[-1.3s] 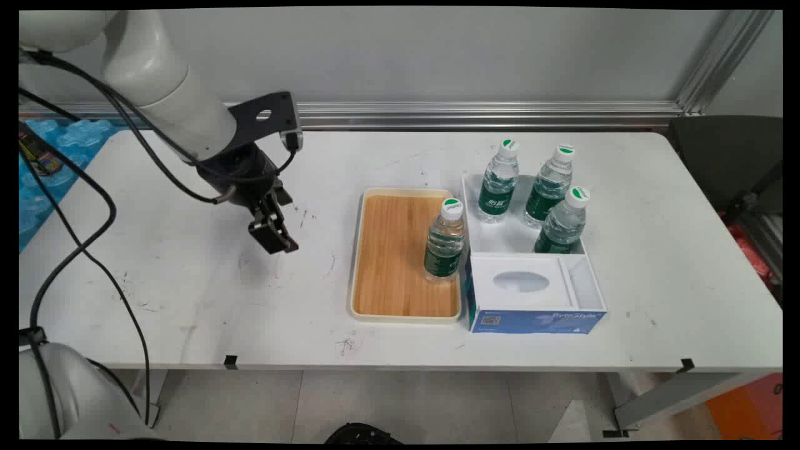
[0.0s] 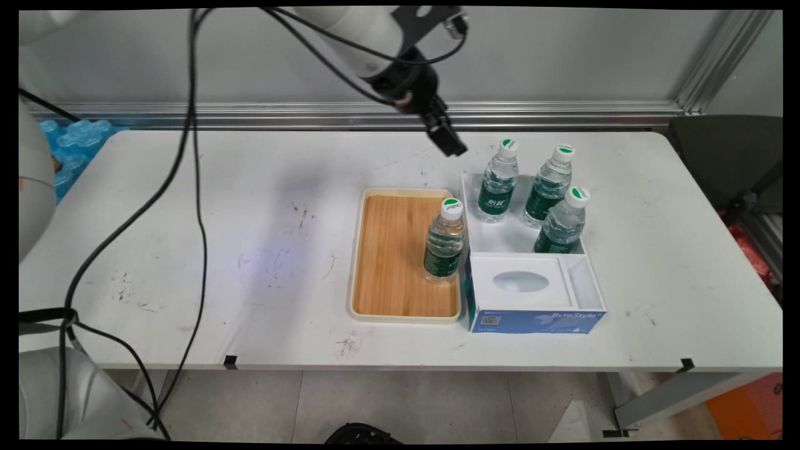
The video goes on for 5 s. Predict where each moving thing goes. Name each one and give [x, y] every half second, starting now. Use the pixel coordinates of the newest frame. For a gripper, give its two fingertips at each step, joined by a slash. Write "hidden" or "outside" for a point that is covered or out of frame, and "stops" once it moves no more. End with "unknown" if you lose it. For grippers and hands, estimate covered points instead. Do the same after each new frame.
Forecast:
water bottle with green label: [499, 183] [499, 183] [499, 183] [499, 182] [498, 181] [502, 175] [501, 163] [476, 144] [435, 131] [398, 152] [371, 185]
black robot gripper: [461, 153]/[450, 126] [492, 160]/[478, 132] [509, 171]/[496, 143] [515, 177]/[503, 149] [516, 181]/[506, 159] [521, 174]/[511, 153] [520, 162]/[510, 141] [496, 143]/[487, 122] [455, 129]/[446, 109] [416, 154]/[410, 131] [388, 189]/[384, 166]

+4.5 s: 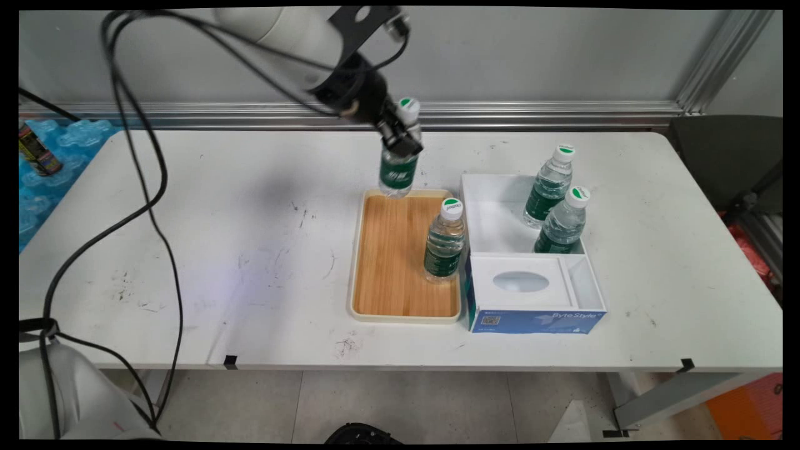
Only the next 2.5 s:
water bottle with green label: [400, 150] [373, 183] [375, 205] [379, 227] [383, 241] [386, 246]
black robot gripper: [418, 151]/[411, 129] [389, 186]/[385, 164] [390, 209]/[386, 186] [393, 230]/[388, 207] [396, 246]/[391, 221] [399, 252]/[394, 227]

